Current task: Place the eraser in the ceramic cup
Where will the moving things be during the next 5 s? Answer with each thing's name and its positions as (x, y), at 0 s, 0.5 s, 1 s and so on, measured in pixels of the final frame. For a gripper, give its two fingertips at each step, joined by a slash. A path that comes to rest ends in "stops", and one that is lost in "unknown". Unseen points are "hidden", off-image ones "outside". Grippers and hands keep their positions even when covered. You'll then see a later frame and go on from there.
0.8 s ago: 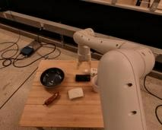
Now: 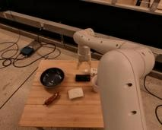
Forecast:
robot's right gripper: (77, 70)/(90, 69) (77, 70)/(90, 69) (77, 70)/(90, 69) (77, 70)/(90, 69) (72, 73)/(85, 71) (70, 76)/(82, 71) (71, 78)/(82, 72) (73, 79)/(81, 72) (74, 81)/(81, 72) (74, 83)/(80, 74) (75, 84)/(80, 76)

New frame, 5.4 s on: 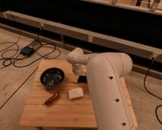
black rectangular eraser: (84, 79) (86, 77) (85, 74) (86, 70) (87, 69) (89, 73) (92, 74) (94, 76) (96, 77) (96, 77) (98, 82)
robot's right gripper: (78, 81)/(81, 77) (80, 77)/(80, 76) (79, 72)/(79, 72) (80, 67)/(80, 67) (81, 65)/(82, 65) (83, 68)/(84, 68) (87, 69)/(88, 69) (89, 70)/(90, 70) (86, 72)/(95, 70) (85, 73)/(99, 70) (86, 73)/(100, 70)

